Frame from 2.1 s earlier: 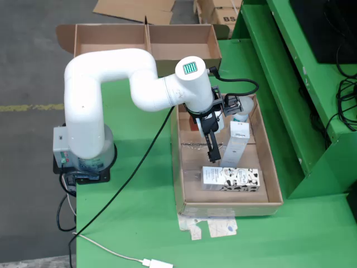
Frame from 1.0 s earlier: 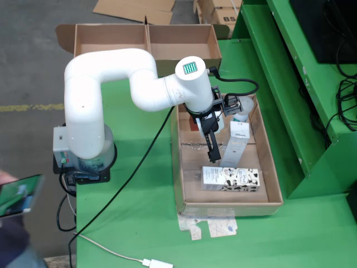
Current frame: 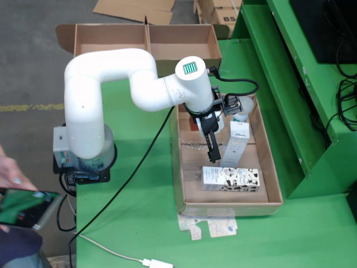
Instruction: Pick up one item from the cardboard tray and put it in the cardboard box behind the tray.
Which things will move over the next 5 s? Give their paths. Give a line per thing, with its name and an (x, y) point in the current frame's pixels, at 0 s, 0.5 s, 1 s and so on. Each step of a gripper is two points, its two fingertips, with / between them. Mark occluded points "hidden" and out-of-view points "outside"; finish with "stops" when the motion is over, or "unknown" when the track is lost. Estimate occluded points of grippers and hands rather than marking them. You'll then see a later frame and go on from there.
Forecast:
black two-finger gripper: (214, 161)/(211, 131) (214, 161)/(211, 131) (214, 161)/(211, 131) (214, 161)/(211, 131) (214, 161)/(211, 131) (214, 161)/(211, 131) (216, 156)/(212, 127) (219, 147)/(214, 119) (220, 139)/(215, 112) (217, 147)/(213, 119) (226, 153)/(223, 124)

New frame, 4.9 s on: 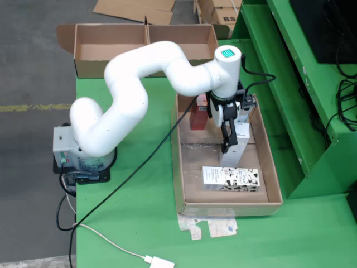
black two-finger gripper: (225, 152)/(221, 123) (231, 157)/(228, 128) (248, 141)/(243, 113) (259, 128)/(253, 101) (259, 128)/(253, 101) (257, 131)/(250, 103) (252, 136)/(245, 108) (249, 138)/(243, 110) (249, 138)/(243, 110) (248, 140)/(242, 112) (247, 141)/(242, 113)

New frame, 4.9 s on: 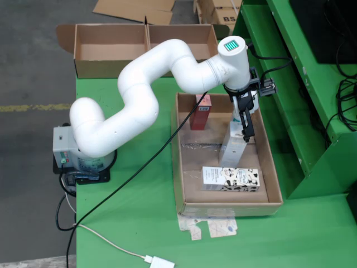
black two-finger gripper: (247, 141)/(242, 113) (247, 141)/(242, 113) (247, 141)/(242, 113) (244, 143)/(239, 115) (240, 145)/(236, 118) (238, 147)/(234, 120) (238, 148)/(234, 120) (238, 148)/(234, 120) (237, 148)/(234, 122) (237, 146)/(235, 127) (236, 145)/(235, 130)

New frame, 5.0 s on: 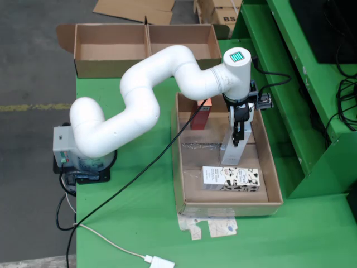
tall white carton: (236, 143) (236, 143) (236, 143) (245, 131) (261, 112) (286, 82) (284, 72) (256, 59) (231, 50) (213, 46) (197, 43)
black two-finger gripper: (236, 145)/(235, 130) (236, 145)/(235, 130) (236, 145)/(235, 130) (245, 133)/(243, 119) (259, 117)/(255, 103) (281, 87)/(276, 74) (283, 75)/(277, 64) (266, 58)/(258, 47) (243, 47)/(235, 37) (226, 39)/(217, 30) (210, 32)/(201, 24)

